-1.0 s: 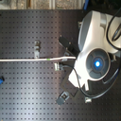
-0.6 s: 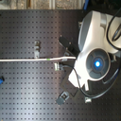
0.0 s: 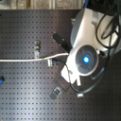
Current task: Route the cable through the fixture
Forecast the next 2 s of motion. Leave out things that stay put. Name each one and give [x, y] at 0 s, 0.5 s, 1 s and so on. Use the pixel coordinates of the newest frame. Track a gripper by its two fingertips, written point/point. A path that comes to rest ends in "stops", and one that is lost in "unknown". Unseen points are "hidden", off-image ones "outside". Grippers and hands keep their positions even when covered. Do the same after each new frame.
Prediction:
white cable with colored markers: [61, 54] [61, 51] [62, 52] stops
robot's right gripper: [74, 58]/[75, 57] [68, 54]/[68, 53] [62, 53]/[63, 52] stops

